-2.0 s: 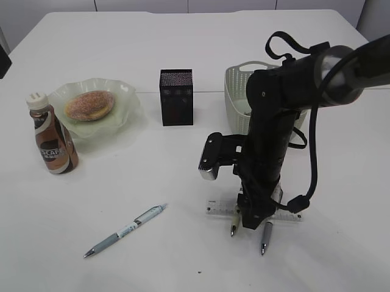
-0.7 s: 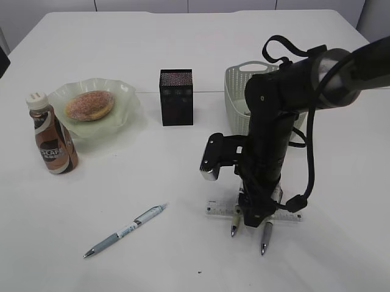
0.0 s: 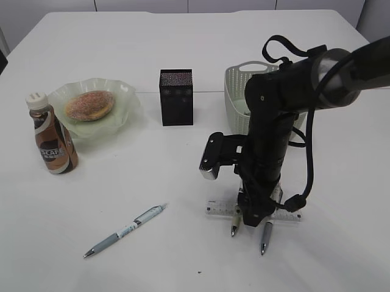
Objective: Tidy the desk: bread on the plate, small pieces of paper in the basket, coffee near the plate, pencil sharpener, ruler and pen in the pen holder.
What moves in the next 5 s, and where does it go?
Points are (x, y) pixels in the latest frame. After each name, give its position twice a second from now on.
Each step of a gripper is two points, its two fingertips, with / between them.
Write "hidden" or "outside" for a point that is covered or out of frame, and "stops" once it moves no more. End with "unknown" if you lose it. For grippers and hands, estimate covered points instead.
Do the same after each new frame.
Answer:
clear plastic ruler: (254, 212) (255, 209) (254, 205) (255, 201) (245, 184) (232, 163) (224, 120) (208, 79) (181, 45) (176, 23) (175, 33)
robot's right gripper: (250, 225)/(251, 197) (250, 224)/(251, 197) (254, 216)/(254, 202) (253, 211)/(258, 200) (236, 188)/(247, 181) (223, 186)/(238, 183) (210, 124)/(225, 122) (200, 90)/(214, 87) (173, 53)/(187, 49) (168, 29)/(181, 25) (168, 37)/(180, 34)

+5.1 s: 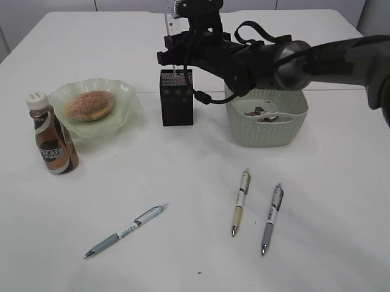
clear plastic ruler: (175, 38) (175, 56) (175, 65) (174, 82) (174, 87) stops
robot's right gripper: (168, 43)/(180, 39) (168, 51)/(179, 48) (167, 52)/(181, 47) (168, 53)/(183, 49) (194, 41)/(212, 39) (235, 44)/(259, 45) (238, 87)/(263, 90) (250, 144)/(275, 148) (253, 167)/(276, 169) (263, 182)/(287, 183) (271, 205)/(295, 205)

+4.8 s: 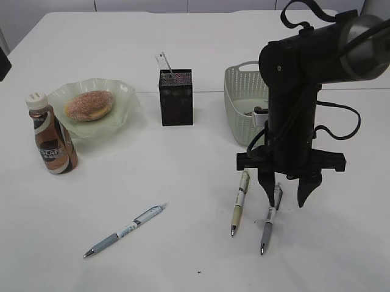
robot's right gripper: (273, 204)/(297, 204) (261, 210)/(283, 211) (256, 212)/(278, 214) (253, 208)/(274, 210) (259, 211)/(281, 213) (261, 213)/(279, 215) (267, 215)/(285, 216) (266, 215)/(283, 216) (262, 213)/(279, 214) (260, 214)/(272, 215) (261, 214)/(265, 213)

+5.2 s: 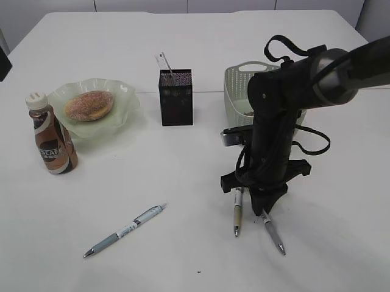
grey and white pen: (266, 220) (252, 180) (253, 146) (236, 61) (204, 21) (187, 38) (181, 65) (174, 89) stops
robot's left gripper: outside outside outside outside/(2, 71) outside/(5, 75) outside/(1, 74) outside/(1, 74) outside/(1, 74) outside/(1, 75) outside/(8, 77) outside/(10, 77)
robot's right gripper: (258, 214)/(261, 213) (242, 172)/(245, 171) (246, 140)/(249, 139) (236, 55)/(240, 54) (197, 11)/(200, 11) (183, 36)/(186, 36) (180, 52)/(184, 51) (171, 62)/(188, 61) (171, 77)/(192, 76) (205, 93)/(227, 90) (230, 164)/(253, 160)

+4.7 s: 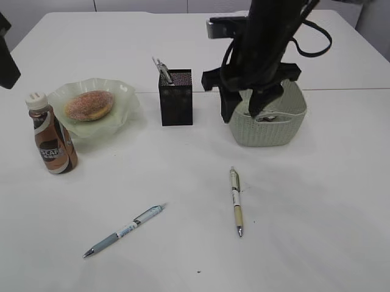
beige and white pen: (236, 202) (236, 202) (236, 202) (236, 202) (236, 202) (242, 200) (243, 198) (232, 168) (220, 131) (209, 96) (197, 76)
robot's right gripper: (224, 121)/(247, 118) (228, 183)/(250, 180) (224, 207)/(246, 205) (223, 208)/(246, 206) (224, 200)/(246, 198) (233, 197)/(243, 196) (235, 194)/(239, 193) (221, 162)/(224, 161) (221, 139)/(224, 138) (199, 75)/(203, 74) (185, 10)/(188, 9)

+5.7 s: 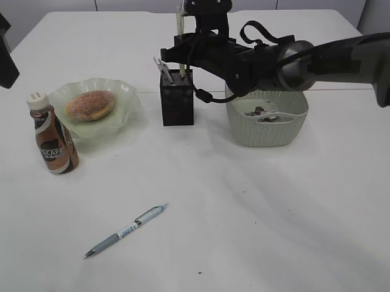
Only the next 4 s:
beige and white pen: (181, 48) (179, 69) (177, 90) stops
light blue pen: (126, 231) (126, 231) (126, 231) (126, 231) (126, 231) (126, 231) (126, 231) (130, 239) (130, 240)
robot's left gripper: outside/(7, 76) outside/(7, 76) outside/(7, 76) (8, 80)/(34, 91) (79, 151)/(98, 164) (111, 206)/(125, 218) (133, 216)/(145, 229) (127, 230)/(139, 244) (127, 233)/(138, 247)
robot's right gripper: (177, 42)/(180, 41) (176, 51)/(183, 50) (173, 59)/(189, 56) (194, 34)/(214, 33) (217, 64)/(238, 62) (223, 65)/(244, 63) (231, 64)/(251, 60) stops

